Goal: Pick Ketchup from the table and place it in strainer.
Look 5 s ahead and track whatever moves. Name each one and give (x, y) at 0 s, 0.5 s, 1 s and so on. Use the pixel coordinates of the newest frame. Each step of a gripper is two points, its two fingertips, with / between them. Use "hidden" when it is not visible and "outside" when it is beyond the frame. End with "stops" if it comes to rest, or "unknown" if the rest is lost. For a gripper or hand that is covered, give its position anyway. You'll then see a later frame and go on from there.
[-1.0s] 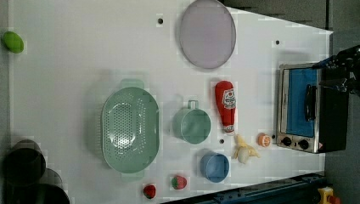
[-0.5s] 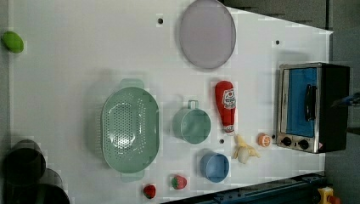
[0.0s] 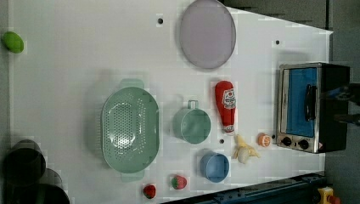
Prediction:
red ketchup bottle: (226, 105) (226, 105) (226, 105) (226, 105) (225, 105) (224, 103) (239, 104) (281, 100) (289, 100) (238, 112) (171, 120)
black robot gripper: (322, 96)/(335, 118) (269, 100)/(288, 100) (250, 103)/(268, 103) (237, 105)/(253, 105) (225, 108)/(240, 107) (218, 107)/(229, 107) (233, 108)/(243, 107) (272, 102)/(284, 103) (278, 103)/(290, 103) (228, 115)/(241, 115) (162, 123)/(175, 123)

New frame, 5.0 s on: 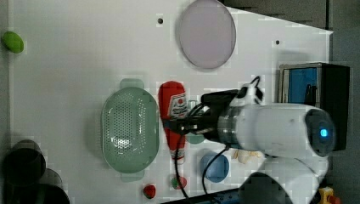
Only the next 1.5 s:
red ketchup bottle: (173, 119) (146, 123) (133, 127) (127, 128)
black robot gripper: (164, 123)/(178, 123) (136, 122)/(150, 122) (124, 126)/(138, 126) (136, 117)/(155, 118)

